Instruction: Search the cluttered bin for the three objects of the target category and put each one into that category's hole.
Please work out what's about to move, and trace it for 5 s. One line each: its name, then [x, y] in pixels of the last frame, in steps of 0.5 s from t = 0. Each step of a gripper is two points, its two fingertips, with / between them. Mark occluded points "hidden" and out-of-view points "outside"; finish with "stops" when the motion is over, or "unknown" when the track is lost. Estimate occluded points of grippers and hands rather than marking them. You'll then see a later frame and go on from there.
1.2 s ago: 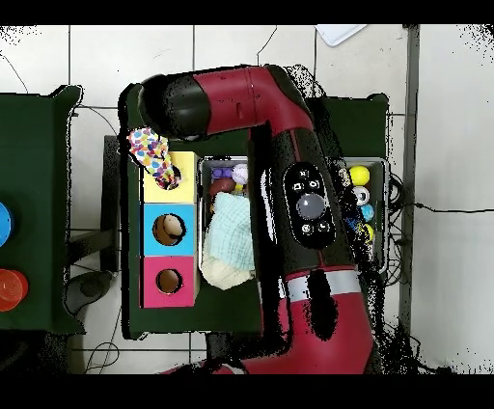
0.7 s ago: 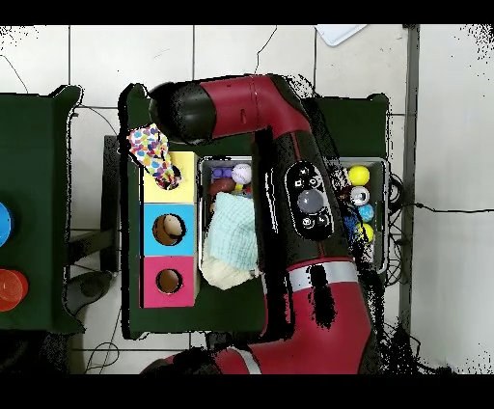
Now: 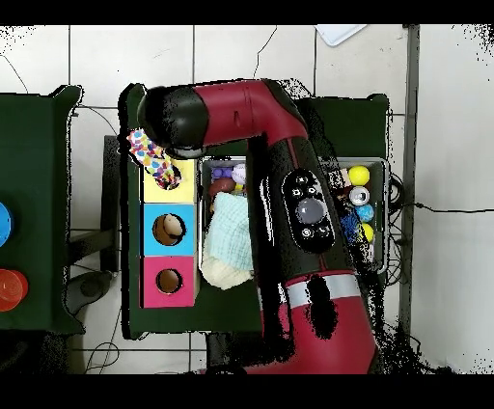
multicolored polka-dot cloth: [154, 156] [154, 156] [154, 156] [155, 156] [157, 158] [161, 160] [163, 161] [165, 161] [169, 164] [176, 167] [177, 169]
gripper: [195, 125]/[195, 125] [175, 128]/[175, 128] [156, 119]/[156, 119] [156, 133]/[156, 133] [160, 151]/[160, 151] [159, 162]/[159, 162] [160, 158]/[160, 158] [160, 150]/[160, 150] [174, 159]/[174, 159] [186, 164]/[186, 164] [187, 163]/[187, 163]

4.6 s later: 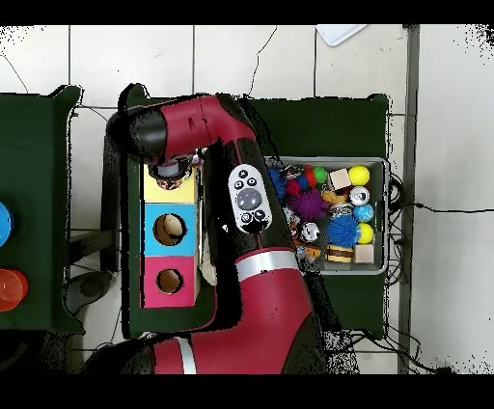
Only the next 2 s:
multicolored polka-dot cloth: [178, 167] [177, 169] [176, 171] [174, 174] [171, 176]
gripper: [187, 163]/[187, 163] [187, 163]/[187, 163] [185, 166]/[185, 166] [179, 178]/[179, 178] [172, 184]/[172, 184]

